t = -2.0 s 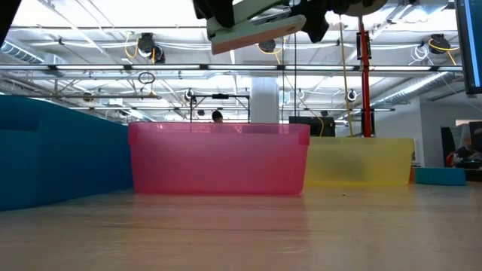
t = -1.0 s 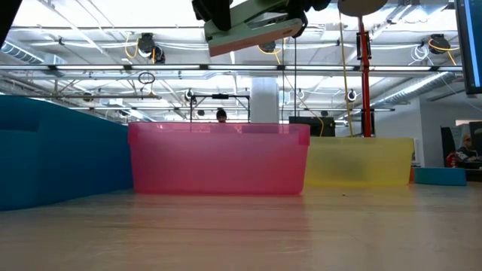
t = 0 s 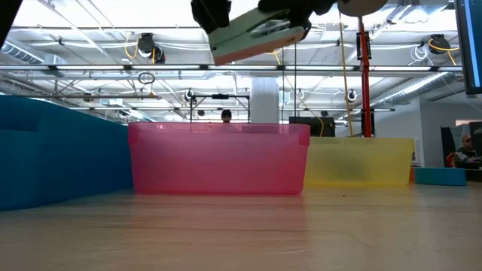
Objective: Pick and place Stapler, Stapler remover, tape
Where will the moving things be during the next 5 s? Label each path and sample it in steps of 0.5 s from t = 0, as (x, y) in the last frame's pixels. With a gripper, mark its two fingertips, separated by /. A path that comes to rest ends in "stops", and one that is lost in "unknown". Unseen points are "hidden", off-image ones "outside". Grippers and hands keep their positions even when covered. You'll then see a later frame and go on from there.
pale green and pink stapler: (255, 36) (280, 59) (298, 79) (311, 110) (310, 129) (311, 142) (312, 146) hidden hidden hidden hidden
robot's left gripper: (222, 51)/(221, 33) (205, 47)/(204, 26) (190, 25)/(195, 9) (186, 23)/(191, 5) (165, 36)/(168, 10) (154, 50)/(154, 19) (152, 53)/(149, 22) (151, 52)/(148, 21) (151, 52)/(148, 21) (151, 53)/(150, 21) (152, 51)/(156, 16)
robot's right gripper: (257, 11)/(256, 22) (275, 34)/(278, 41) (293, 58)/(300, 61) (305, 92)/(314, 94) (298, 118)/(308, 120) (299, 126)/(308, 128) (297, 140)/(308, 142) (293, 146)/(306, 149) (289, 125)/(303, 129) (305, 72)/(313, 78) (321, 53)/(324, 61)

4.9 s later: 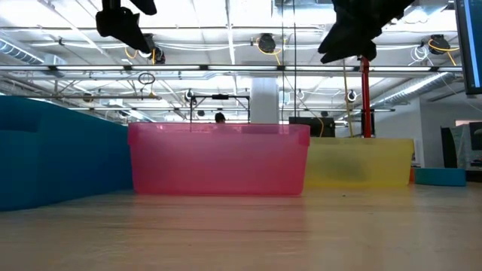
robot's left gripper: (149, 54)/(154, 20) (167, 36)/outside (160, 38)/outside (130, 49)/(115, 6) (128, 47)/(111, 4) (128, 47)/(111, 4) (128, 47)/(111, 4) (128, 47)/(111, 4) (128, 47)/(111, 4) (121, 39)/outside (120, 40)/outside
robot's right gripper: (318, 54)/(322, 61) (347, 61)/(348, 69) (363, 63)/(365, 72) (402, 41)/(402, 57) outside outside outside outside outside outside outside

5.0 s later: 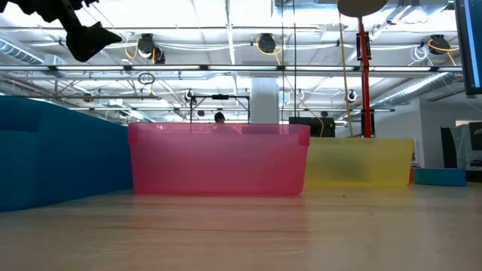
robot's right gripper: outside outside outside outside outside outside outside outside outside outside (343, 109)/(343, 110)

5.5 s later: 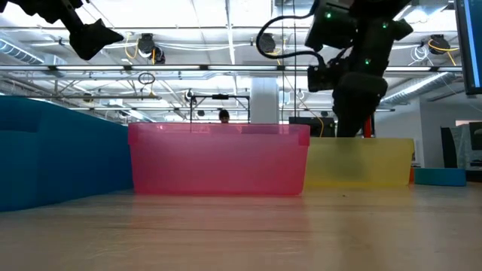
green tape: (340, 160) (339, 165) (338, 171) stops
robot's left gripper: (122, 39)/outside (123, 39)/outside (123, 39)/outside (122, 53)/(89, 13) (113, 65)/(76, 27) (111, 65)/(73, 28) (111, 65)/(72, 28) (110, 64)/(71, 28) (108, 63)/(66, 24) stops
robot's right gripper: (339, 148)/(339, 148) (332, 146)/(330, 147) (352, 138)/(351, 141) (441, 81)/(432, 93) outside outside outside outside outside outside outside

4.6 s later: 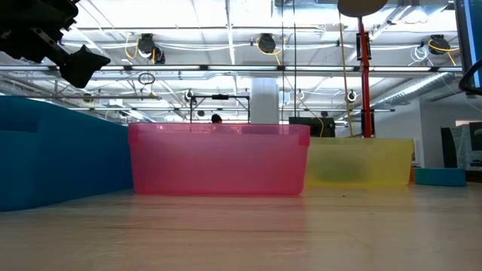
yellow staple remover: hidden hidden (455, 61) (366, 100) (359, 142) (372, 164) (376, 171) (374, 178) stops
robot's left gripper: (108, 62)/(67, 23) (108, 62)/(67, 23) (108, 62)/(67, 22) (109, 59)/(68, 18) (109, 61)/(69, 18) (109, 61)/(71, 17) (109, 61)/(71, 17) (111, 53)/(75, 3) outside (144, 68)/(145, 29) (127, 104)/(150, 90)
robot's right gripper: outside outside outside (335, 83)/(339, 89) (344, 139)/(347, 142) (369, 152)/(371, 155) (372, 149)/(374, 155) (349, 129)/(352, 138) (319, 32)/(317, 46) (340, 1)/(336, 14) outside/(340, 6)

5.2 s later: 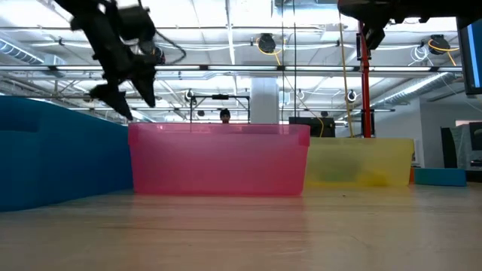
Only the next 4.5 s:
robot's left gripper: (133, 120)/(154, 109) (141, 136)/(162, 125) (136, 146)/(159, 138) (134, 146)/(159, 138) (129, 156)/(156, 152) (132, 159)/(156, 159) (123, 171)/(145, 174) (127, 173)/(138, 175) (133, 172)/(133, 172) (145, 150)/(145, 150)
robot's right gripper: outside/(340, 6) (341, 3)/(338, 14) (356, 12)/(352, 23) (360, 46)/(356, 57) (365, 41)/(360, 51) stops

